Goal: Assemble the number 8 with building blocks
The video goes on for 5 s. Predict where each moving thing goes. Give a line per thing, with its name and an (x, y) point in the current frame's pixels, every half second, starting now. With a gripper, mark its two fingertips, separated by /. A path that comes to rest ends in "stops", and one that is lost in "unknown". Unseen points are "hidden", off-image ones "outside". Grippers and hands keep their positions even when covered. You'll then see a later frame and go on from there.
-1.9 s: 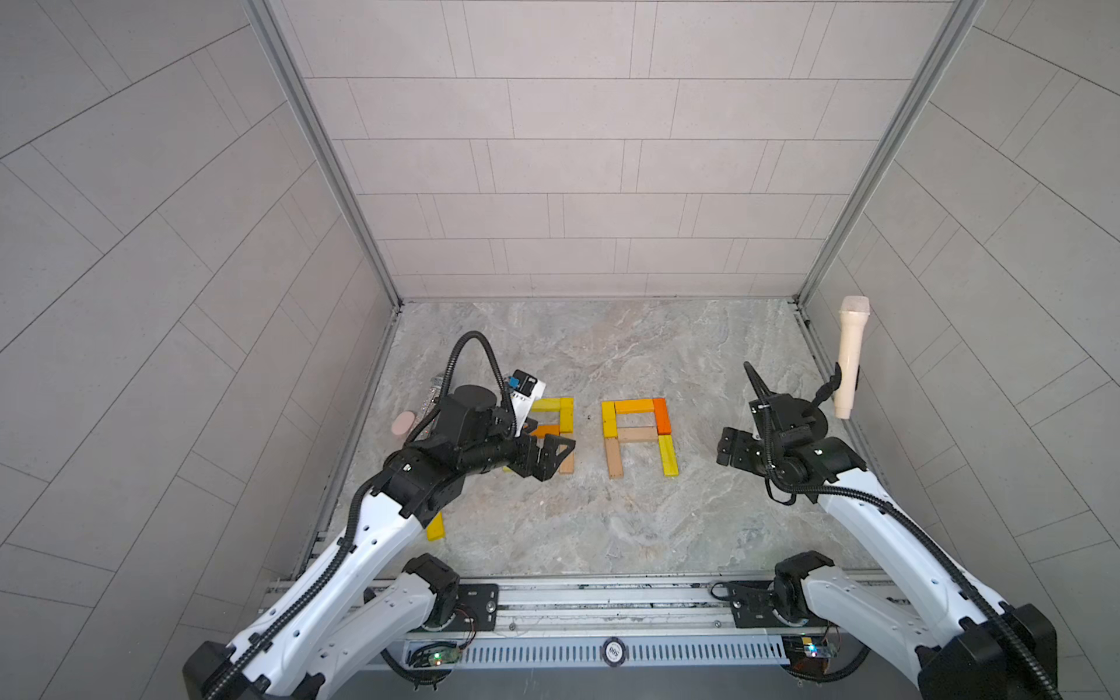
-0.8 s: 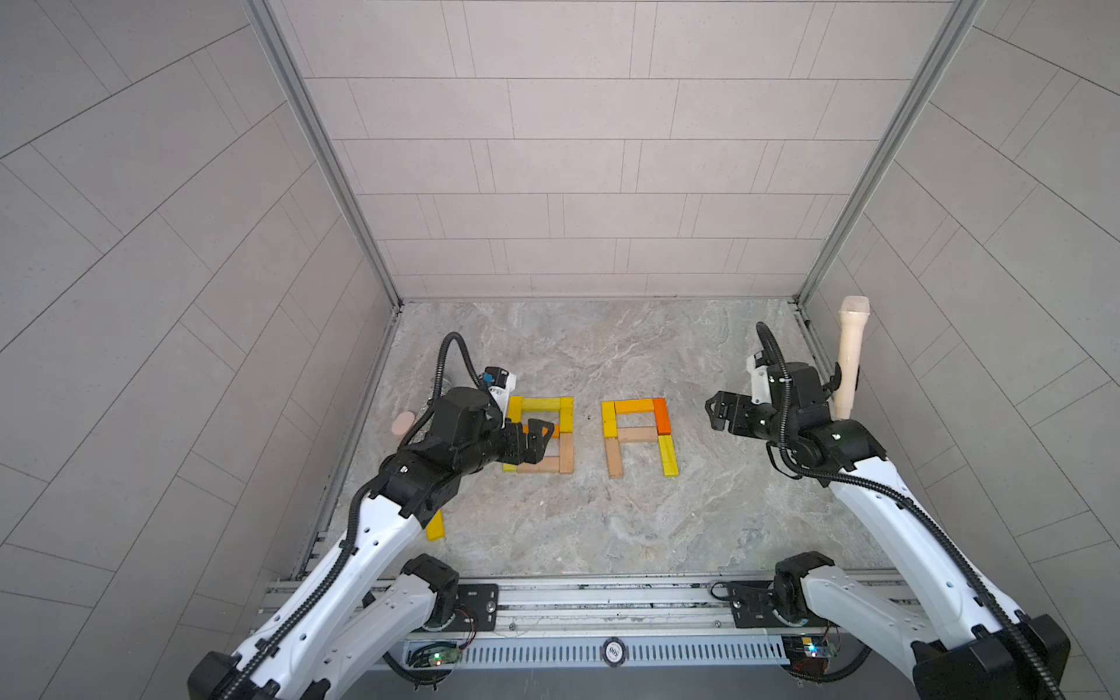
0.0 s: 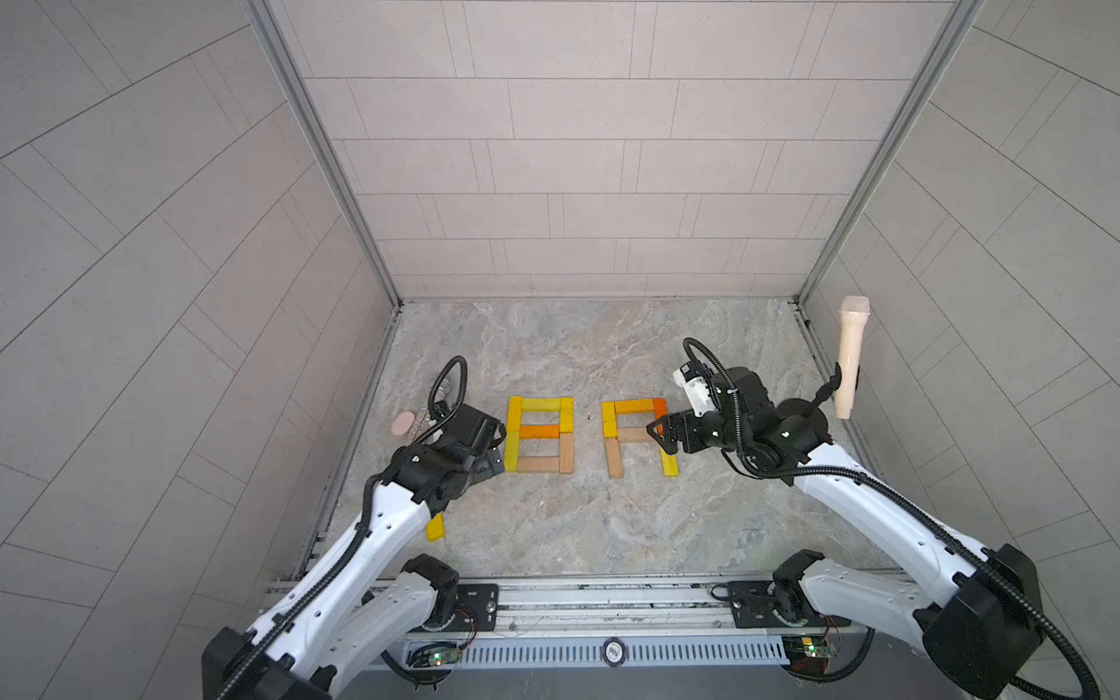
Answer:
yellow rectangular block: (434, 521) (434, 521) (441, 518) (449, 513) (455, 512) (464, 509) (474, 498) (516, 446) hidden hidden hidden
left gripper: (499, 466)/(502, 441) (451, 502)/(479, 481) (433, 514)/(457, 503) (437, 509)/(461, 498) (443, 513)/(467, 502) (450, 516)/(476, 502) (461, 504)/(486, 490) (530, 449)/(536, 435) (576, 453)/(579, 439) (623, 458)/(622, 443) (646, 464)/(642, 448)
right gripper: (667, 452)/(647, 429) (669, 457)/(647, 434) (671, 459)/(650, 436) (672, 459)/(651, 436) (672, 459)/(651, 436) (674, 460)/(653, 437) (678, 463)/(659, 438) (695, 468)/(678, 440) (713, 477)/(697, 446) (731, 486)/(717, 451) (739, 490)/(725, 453)

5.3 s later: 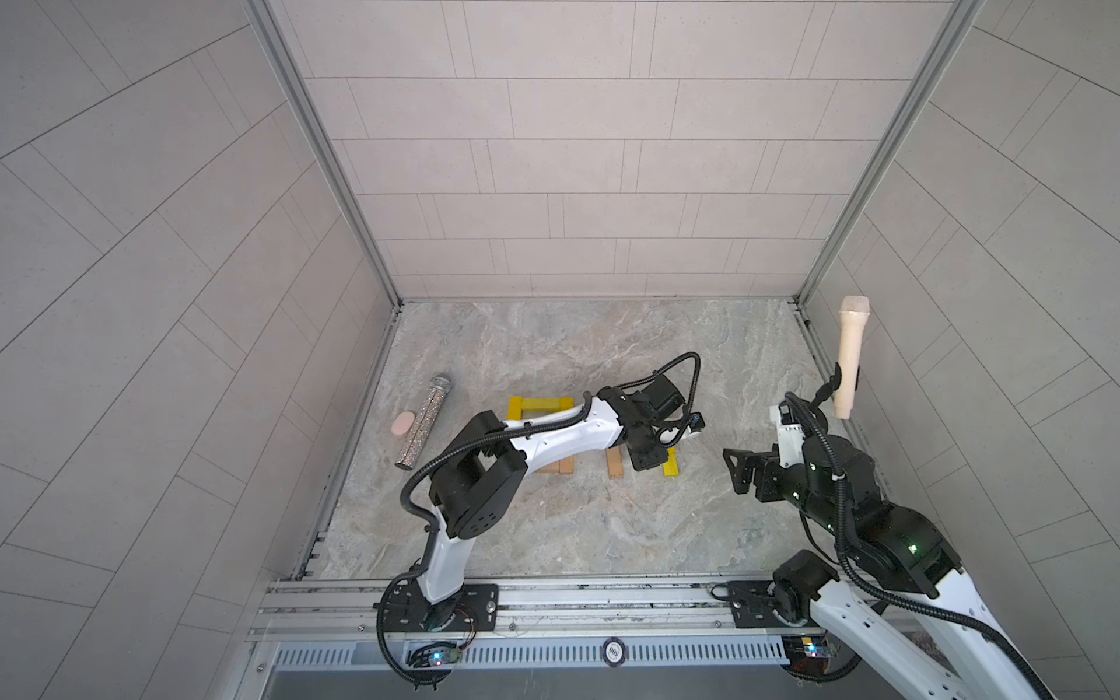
left gripper: (649, 467)/(646, 452) (648, 471)/(644, 456) (646, 476)/(642, 460) (646, 479)/(642, 462) (644, 481)/(642, 464) (644, 481)/(642, 464) (644, 481)/(642, 464) (644, 483)/(642, 464) (643, 484)/(641, 465) stops
right gripper: (739, 490)/(725, 453) (739, 490)/(725, 453) (739, 490)/(725, 453) (739, 490)/(725, 453) (739, 490)/(725, 453) (739, 490)/(725, 453) (739, 490)/(725, 453) (739, 490)/(725, 453) (739, 490)/(725, 453) (718, 486)/(706, 453) (692, 482)/(686, 452)

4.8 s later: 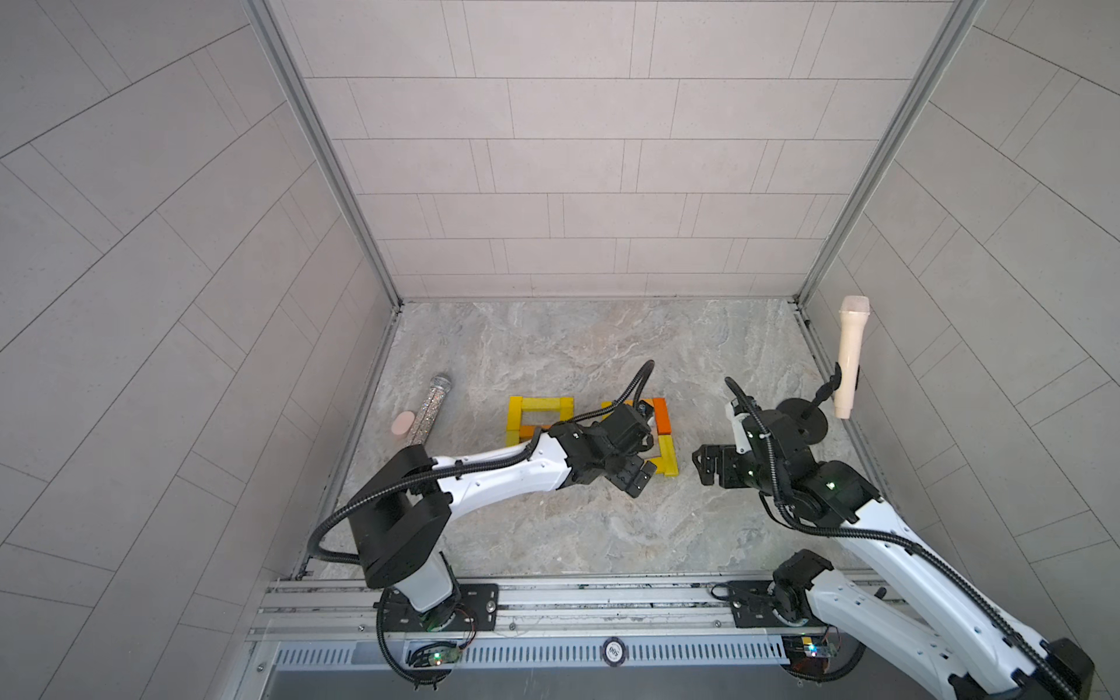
left gripper: (635, 495)/(653, 469) (636, 484)/(640, 455) (640, 477)/(639, 452) (643, 476)/(641, 452) (640, 477)/(639, 452) (606, 468)/(607, 440) (533, 437)/(534, 407) (495, 430)/(492, 399) stops
right gripper: (703, 483)/(693, 453) (683, 481)/(678, 451) (673, 479)/(668, 449) (670, 477)/(666, 447) (672, 473)/(668, 443) (679, 459)/(676, 429) (695, 439)/(692, 409) (722, 434)/(723, 404) (726, 433)/(728, 405) (720, 425)/(722, 397) (715, 423)/(718, 395)

